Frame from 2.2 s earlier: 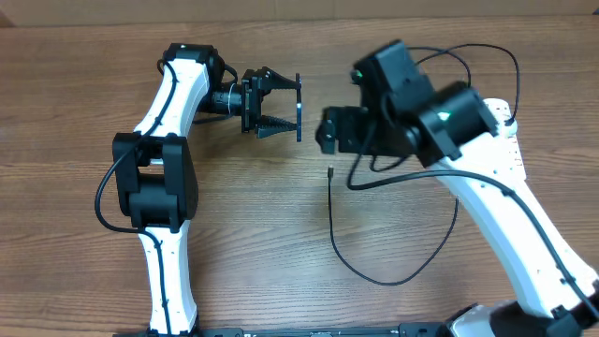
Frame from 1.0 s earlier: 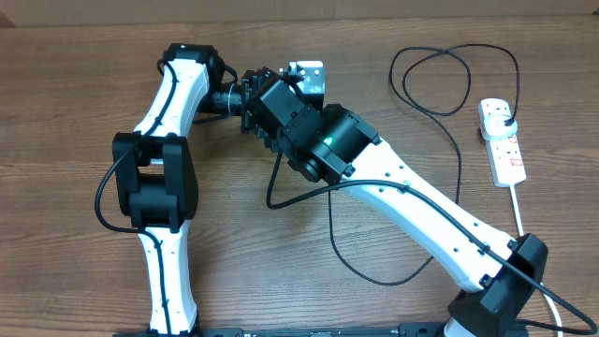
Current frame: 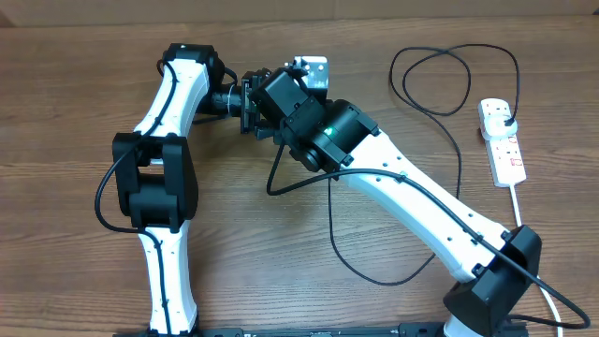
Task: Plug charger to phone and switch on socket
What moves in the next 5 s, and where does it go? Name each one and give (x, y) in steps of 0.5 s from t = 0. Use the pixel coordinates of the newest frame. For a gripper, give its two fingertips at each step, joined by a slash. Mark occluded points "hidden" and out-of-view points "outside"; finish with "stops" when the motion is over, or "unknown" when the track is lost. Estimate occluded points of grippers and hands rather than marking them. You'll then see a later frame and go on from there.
robot's left gripper: (297, 124)/(300, 89) (297, 125)/(300, 89) (297, 125)/(300, 89) (297, 127)/(300, 80) (297, 124)/(301, 80) (297, 121)/(301, 82) (298, 117)/(300, 84) (298, 113)/(300, 88) (298, 111)/(300, 89) (298, 108)/(299, 93) (299, 106)/(299, 95)
robot's right gripper: (295, 114)/(315, 114) (298, 115)/(308, 115) (304, 115)/(304, 115) (303, 110)/(303, 110) (317, 102)/(317, 102) (312, 108)/(312, 108) (304, 112)/(304, 112) stops

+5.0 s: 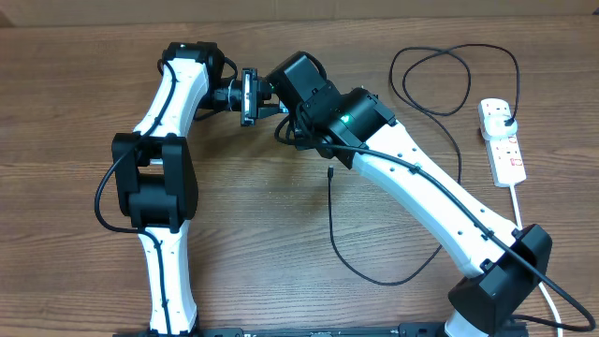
Galaxy phone with blue screen: (296, 103) (296, 102) (296, 105) (296, 106) (284, 92) (255, 69) (247, 70) stops
robot's left gripper: (299, 106)/(299, 95) (299, 102)/(299, 99) (299, 102)/(299, 101) (294, 106)/(294, 105) (290, 97)/(290, 97) (253, 70)/(253, 70) (248, 73)/(248, 72) stops
robot's right gripper: (305, 109)/(305, 109) (304, 107)/(304, 107) (297, 81)/(307, 124) (351, 82)/(391, 118) (371, 124)/(417, 142) (334, 185)/(375, 189) (320, 168)/(354, 166) (326, 176)/(347, 175) (328, 178)/(341, 177) (329, 182)/(340, 182) (329, 181)/(335, 181)

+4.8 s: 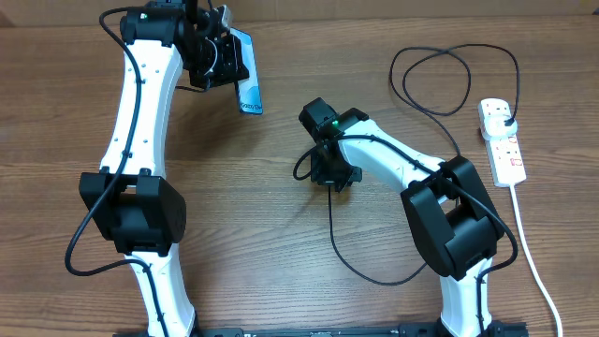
Galaxy phone with blue screen: (246, 72) (246, 72) (246, 72) (246, 72) (246, 72) (246, 72) (271, 53) (292, 41) (289, 41) (303, 44) (302, 47)
black charging cable plug: hidden hidden hidden hidden hidden hidden (313, 161) (312, 128) (311, 123) (305, 111) (306, 105)
robot's left gripper: (247, 73)/(248, 73) (247, 73)/(248, 73) (247, 73)/(248, 73) (247, 73)/(248, 73) (247, 73)/(248, 73) (247, 73)/(248, 73) (273, 56)/(274, 56) (294, 45)/(294, 45) (293, 45)/(293, 45) (305, 50)/(305, 50) (305, 53)/(305, 53)
robot's right gripper: (328, 181)/(337, 181) (329, 181)/(334, 181) (329, 179)/(333, 179) (327, 179)/(334, 179) (329, 181)/(334, 181) (330, 180)/(331, 180) (319, 173)/(319, 173) (316, 141)/(316, 141) (314, 136)/(314, 136) (310, 125)/(310, 125) (310, 119)/(310, 119)

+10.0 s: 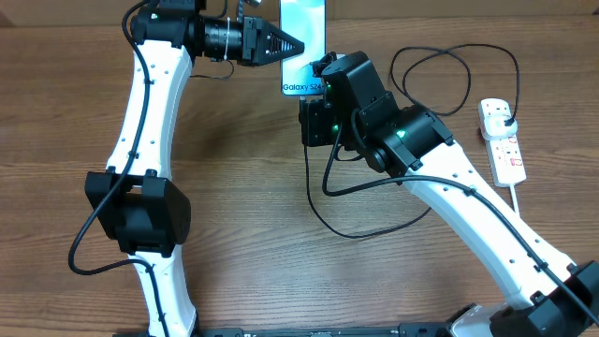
Galaxy phone with blue screen: (303, 45) (301, 44) (300, 44) (301, 44) (301, 46) (299, 63) (290, 106) (292, 124) (293, 134) (291, 138) (290, 139)
black charging cable plug: (302, 101) (301, 100) (300, 100) (302, 100) (302, 101) (298, 116) (290, 152) (292, 167) (294, 174) stops
robot's left gripper: (306, 52)/(306, 52) (304, 51)/(304, 51) (304, 51)/(304, 51) (304, 51)/(304, 51) (305, 51)/(305, 51) (295, 65)/(296, 65) (287, 114)/(287, 114) (292, 124)/(292, 124) (289, 135)/(293, 133) (276, 139)/(291, 133) (253, 135)/(284, 122)
robot's right gripper: (306, 116)/(306, 116) (304, 115)/(304, 115) (305, 114)/(305, 114) (308, 112)/(308, 112) (307, 111)/(308, 111) (295, 109)/(343, 109) (348, 113)/(394, 125) (356, 118)/(402, 132) (356, 119)/(401, 134) (364, 117)/(409, 133) (397, 116)/(441, 136)

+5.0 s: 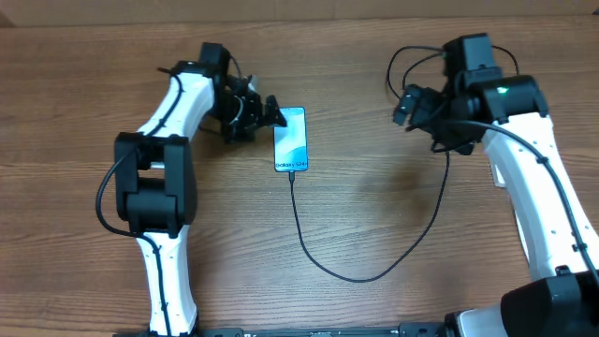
robot's left gripper: (250, 134)/(281, 121) (210, 75)/(249, 71) (198, 65)/(240, 62) stops
robot's right gripper: (400, 116)/(445, 136) (467, 127)/(506, 155) (532, 120)/(571, 150) (521, 134)/(561, 159) (531, 143)/(568, 171) (521, 134)/(557, 161) (520, 136)/(556, 164) (519, 138)/(554, 166) (521, 139)/(557, 166) (520, 139)/(556, 167) (518, 142)/(553, 169)

